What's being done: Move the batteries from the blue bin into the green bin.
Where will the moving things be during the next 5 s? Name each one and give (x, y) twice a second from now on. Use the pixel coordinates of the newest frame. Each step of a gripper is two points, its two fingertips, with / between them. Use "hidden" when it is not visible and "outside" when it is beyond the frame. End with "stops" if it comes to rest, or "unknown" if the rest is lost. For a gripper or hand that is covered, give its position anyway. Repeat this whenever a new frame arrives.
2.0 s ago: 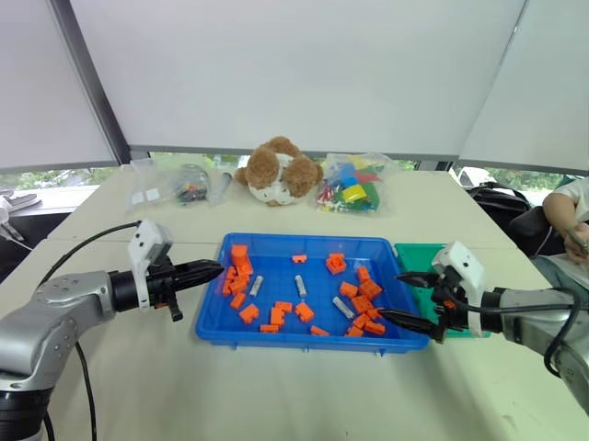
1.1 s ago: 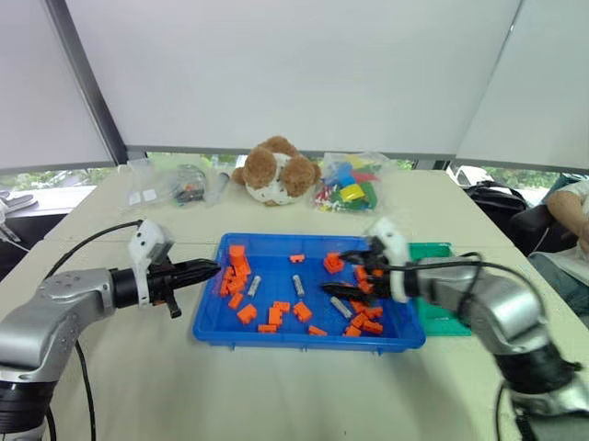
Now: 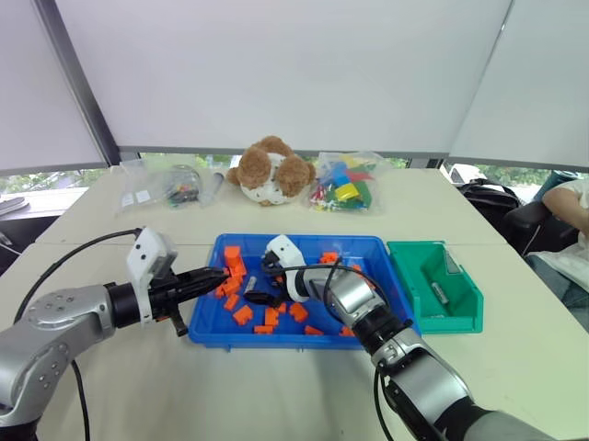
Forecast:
gray battery: (250, 286) (250, 287) (272, 271) (335, 232) (433, 253) (446, 276) hidden (433, 291) hidden (431, 290) (434, 291)
gray battery: hidden hidden hidden (298, 286) (299, 286) (300, 286) (300, 286) (298, 286) (298, 286) (297, 284) (317, 278)
left gripper: (228, 272)/(228, 277) (225, 271)/(225, 276) (221, 272)/(221, 276) (222, 270)/(222, 275) (231, 260)/(231, 265) (242, 258)/(242, 263) (260, 264)/(260, 268) (237, 278)/(237, 284) (230, 278)/(230, 283) stops
right gripper: (244, 295)/(261, 268) (241, 299)/(255, 277) (262, 281)/(274, 264) (319, 240)/(335, 227) (414, 258)/(425, 253) (427, 279)/(442, 274) (423, 283)/(455, 270) (374, 266)/(397, 243) (293, 297)/(316, 276) (294, 289)/(303, 278) (311, 280)/(318, 273)

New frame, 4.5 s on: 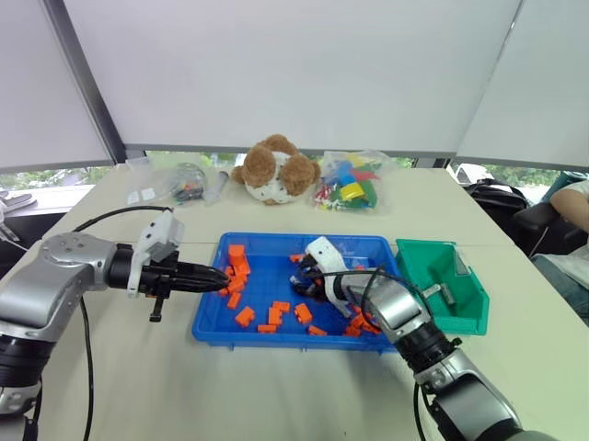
gray battery: (297, 284) (317, 278) (404, 244) (433, 265) hidden hidden hidden hidden hidden hidden hidden
gray battery: (341, 307) (343, 306) (341, 306) (346, 306) (347, 306) (349, 307) (350, 307) hidden (359, 300) stops
left gripper: (229, 278)/(229, 283) (230, 277)/(230, 282) (239, 268)/(239, 273) (245, 276)/(245, 280) (250, 275)/(250, 279) (255, 274)/(255, 278) (258, 273)/(258, 277) stops
right gripper: (294, 289)/(303, 278) (311, 280)/(318, 273) (398, 246)/(407, 241) (427, 267)/(436, 262) (397, 282)/(412, 269) (367, 296)/(389, 275) (344, 308)/(367, 283) (343, 310)/(360, 287) (338, 309)/(355, 284) (345, 311)/(365, 284) (353, 308)/(363, 291)

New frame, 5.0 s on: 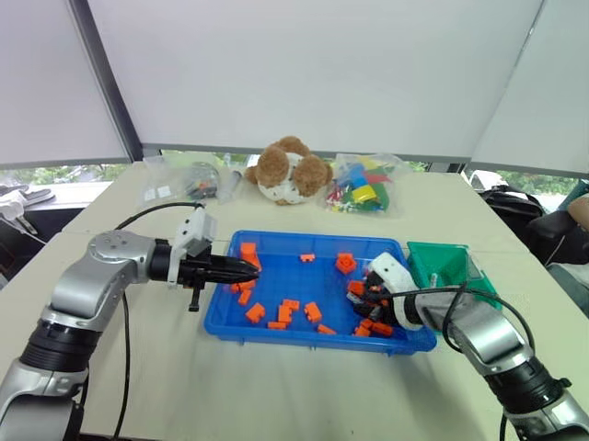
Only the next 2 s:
gray battery: (357, 300) (353, 304) (415, 236) (442, 283) (442, 286)
right gripper: (353, 308)/(363, 291) (353, 309)/(360, 297) (413, 243)/(421, 235) (443, 276)/(463, 266) (439, 277)/(462, 244)

